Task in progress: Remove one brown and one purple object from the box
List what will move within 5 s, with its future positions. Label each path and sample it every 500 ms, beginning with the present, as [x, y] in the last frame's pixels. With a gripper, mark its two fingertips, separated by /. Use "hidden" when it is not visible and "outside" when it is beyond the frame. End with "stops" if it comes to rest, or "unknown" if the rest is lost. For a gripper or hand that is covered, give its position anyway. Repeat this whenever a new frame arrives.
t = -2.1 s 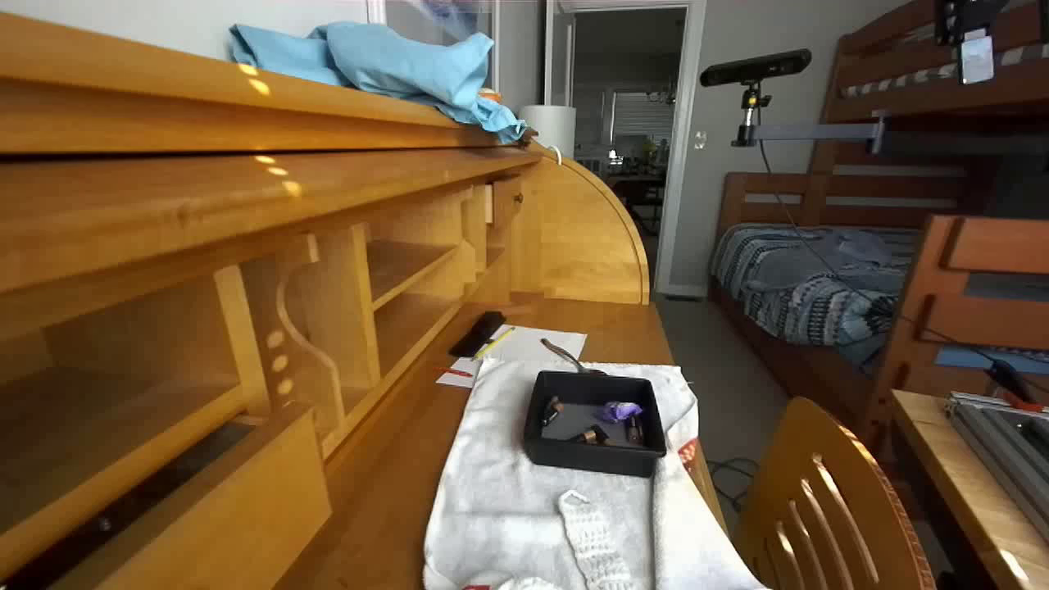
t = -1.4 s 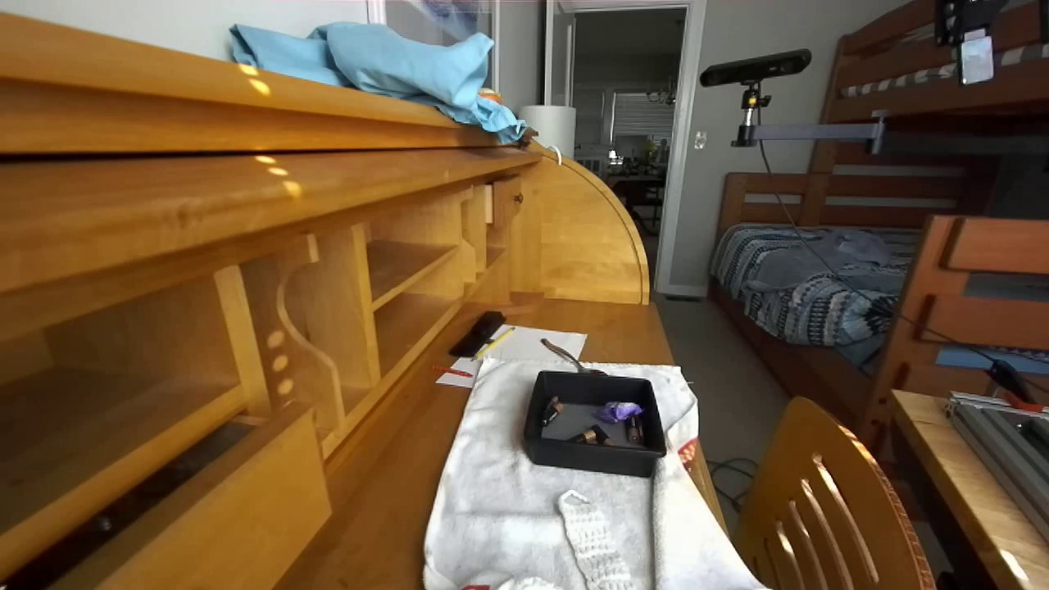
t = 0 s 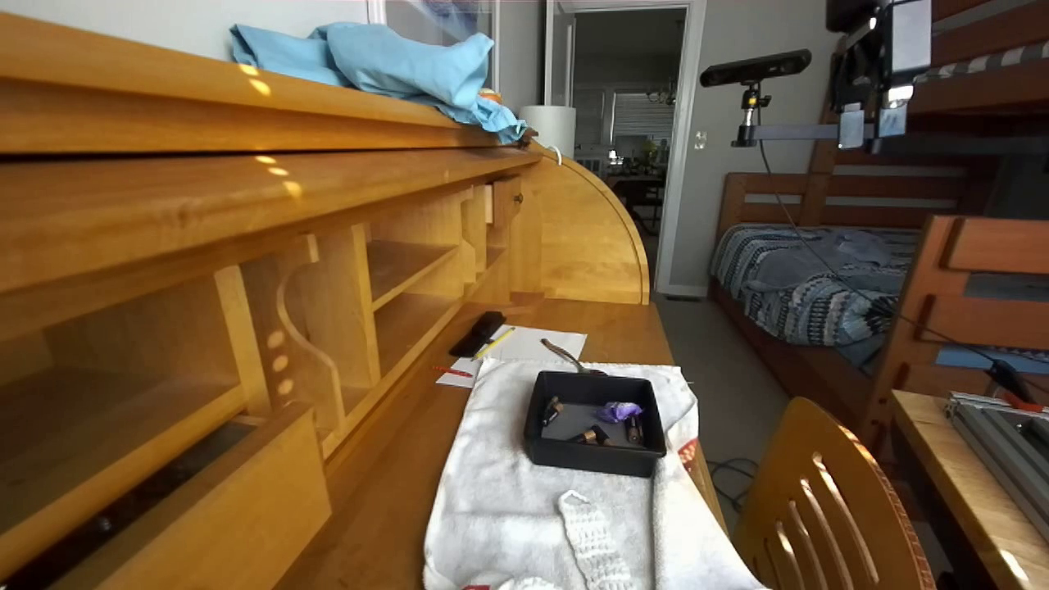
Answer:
gripper: [849, 146]/[882, 137] [800, 186]/[830, 191] [792, 196]/[820, 204] [781, 198]/[808, 209] [727, 214]/[750, 231] [692, 227]/[712, 246] [669, 251]/[690, 269] [651, 268]/[670, 284] [648, 270]/[660, 285] [635, 293]/[630, 309] [620, 321]/[604, 339]

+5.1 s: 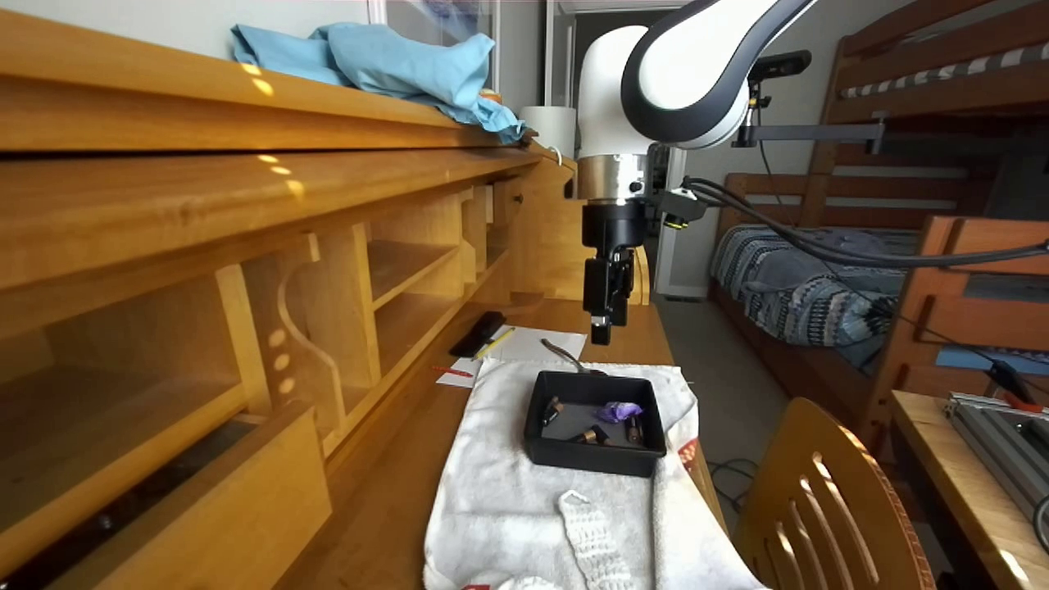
gripper: [619, 325]/[602, 342] [607, 350]/[590, 371] [607, 369]/[590, 393] [615, 384]/[587, 409] [613, 394]/[573, 417] [614, 407]/[569, 429] [613, 412]/[567, 433] [611, 413]/[563, 433] [599, 405]/[549, 422] [598, 411]/[547, 429] [607, 418]/[556, 438]

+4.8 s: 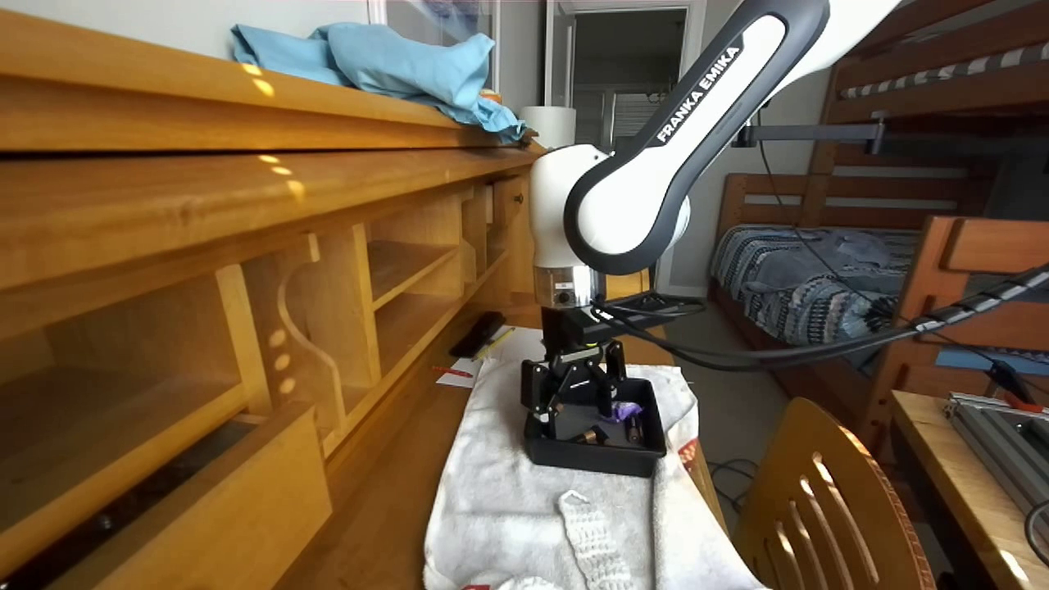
gripper: [604, 414]/[553, 434] [607, 424]/[557, 445] [596, 429]/[559, 445] [596, 427]/[558, 442] [593, 419]/[555, 433] [590, 411]/[552, 424] [589, 400]/[540, 419] [585, 396]/[545, 420] [594, 383]/[576, 414] [574, 381]/[572, 415] [567, 390]/[575, 423]

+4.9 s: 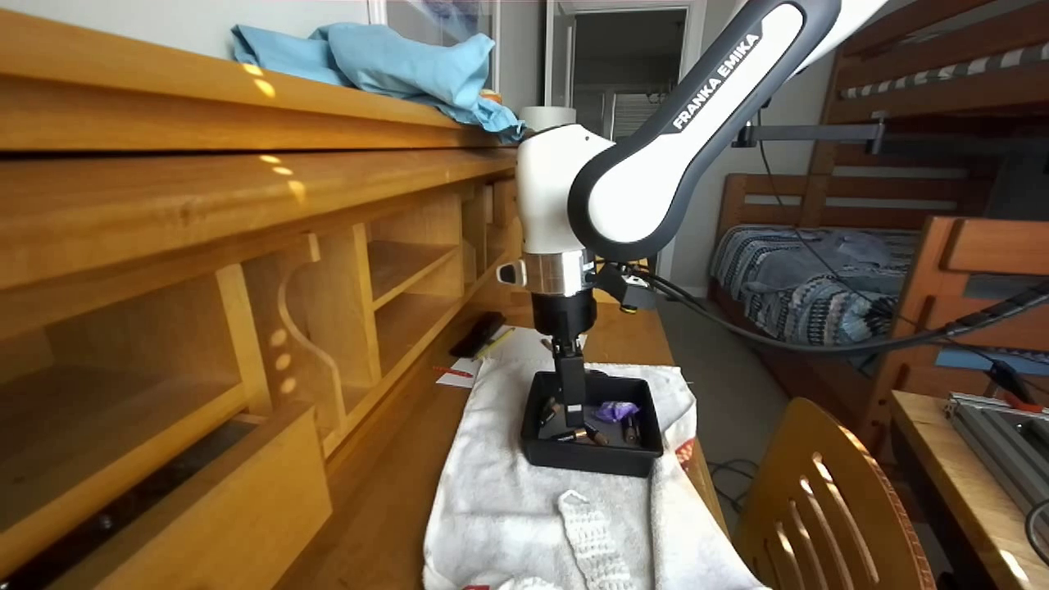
brown and black battery: [570, 436] [570, 436] [570, 436] [570, 434] [569, 430] [572, 400] [595, 362] [619, 348] [631, 343] [642, 356] [651, 370]
gripper: [568, 389]/[575, 423] [558, 396]/[567, 430] [558, 408]/[567, 441] [562, 425]/[565, 439] [564, 429]/[565, 436] [567, 399]/[567, 405] [590, 360]/[589, 365] [619, 341]/[618, 346] [630, 337]/[627, 341] [642, 352]/[639, 355] [655, 369]/[651, 373]

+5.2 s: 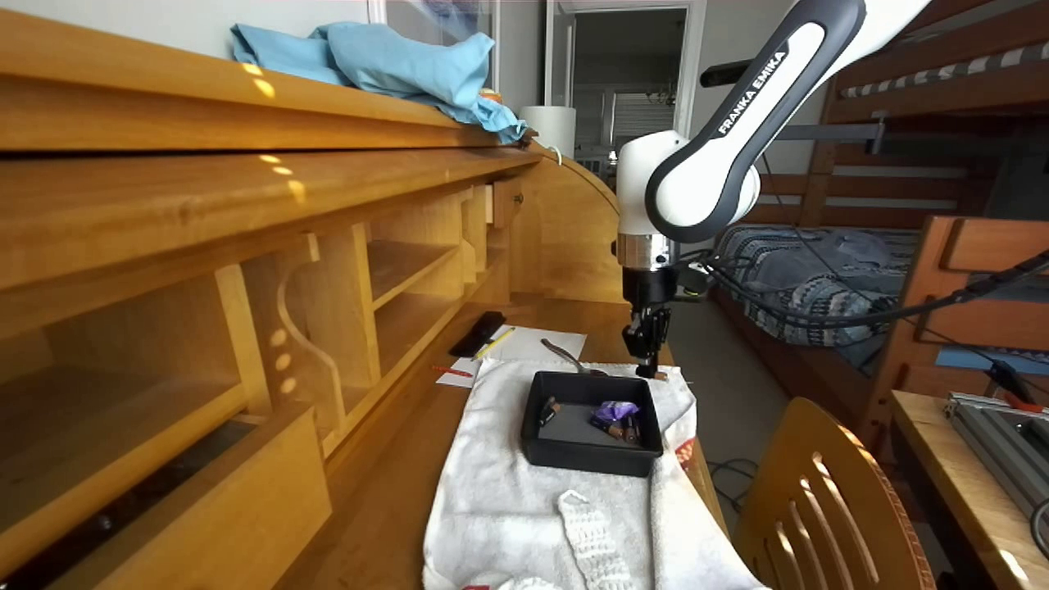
brown and black battery: [652, 375] [650, 383] [648, 392] stops
gripper: [651, 372]/[647, 375] [649, 374]/[639, 383] [651, 353]/[628, 371] [645, 327]/[617, 341] [639, 329]/[607, 339] [625, 351]/[586, 359] [621, 373]/[582, 386] [626, 385]/[594, 406] [620, 405]/[606, 417] [610, 409]/[610, 409] [606, 406]/[606, 406]

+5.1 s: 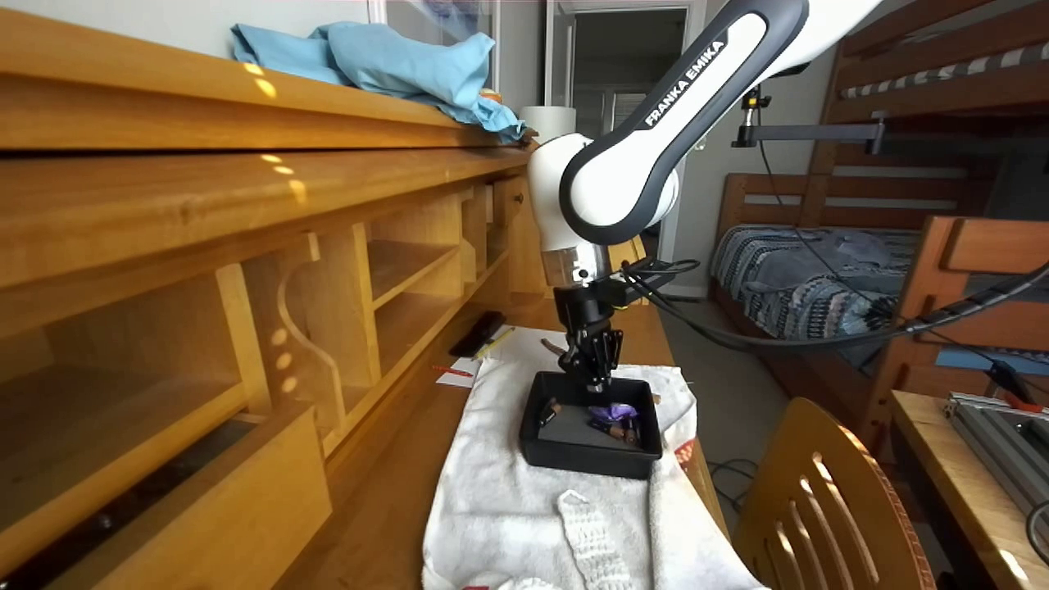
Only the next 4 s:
purple candy packet: [615, 413] [613, 387] [611, 362] [609, 337] [593, 335] [577, 333] [560, 340] [543, 364] [526, 387]
gripper: [605, 404]/[605, 404] [595, 367]/[595, 367] [598, 331]/[598, 331] [610, 315]/[610, 315] [606, 314]/[606, 314] [589, 315]/[588, 315] [560, 316]/[560, 316] [556, 326]/[543, 330] [580, 298]/[548, 308]

